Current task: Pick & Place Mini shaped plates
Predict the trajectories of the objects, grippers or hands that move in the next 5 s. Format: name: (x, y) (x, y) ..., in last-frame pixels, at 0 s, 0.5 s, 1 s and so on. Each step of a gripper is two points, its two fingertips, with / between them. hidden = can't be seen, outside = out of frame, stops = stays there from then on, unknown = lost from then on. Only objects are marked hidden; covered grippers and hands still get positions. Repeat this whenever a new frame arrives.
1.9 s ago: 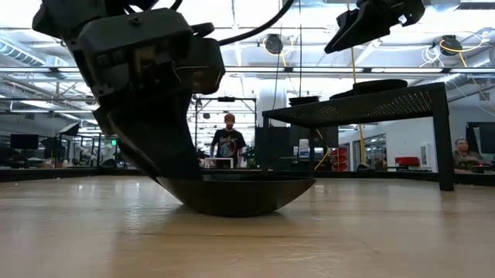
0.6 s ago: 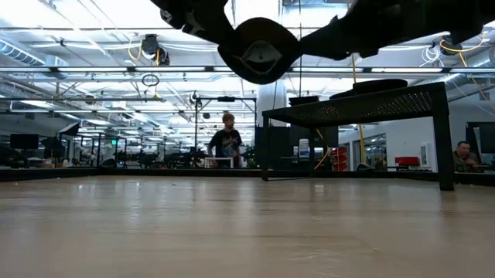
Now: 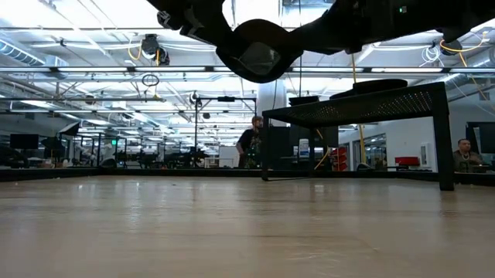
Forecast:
small black shaped plate: (259, 51) (301, 52) (342, 52) (375, 53) hidden hidden hidden hidden hidden hidden hidden
black round dish: (380, 87) (380, 87) (380, 87) (380, 87) (380, 87) (380, 87) (380, 87) (380, 87) (376, 88) (367, 89) (367, 89)
robot's left gripper: (239, 48)/(239, 48) (253, 33)/(257, 30) (221, 2)/outside (197, 39)/(212, 22) (198, 38)/(213, 21) (191, 25)/(194, 15) (140, 29)/(122, 3) (118, 50)/(95, 28) (120, 58)/(99, 37) stops
robot's right gripper: (293, 33)/(291, 38) (292, 38)/(292, 38) (315, 33)/(315, 33) (381, 51)/(381, 51) (376, 58)/(377, 59) (373, 5)/(371, 14) (389, 22)/(385, 30) (403, 17)/(396, 26) (387, 51)/(381, 58) (387, 69)/(381, 78) (387, 70)/(381, 78)

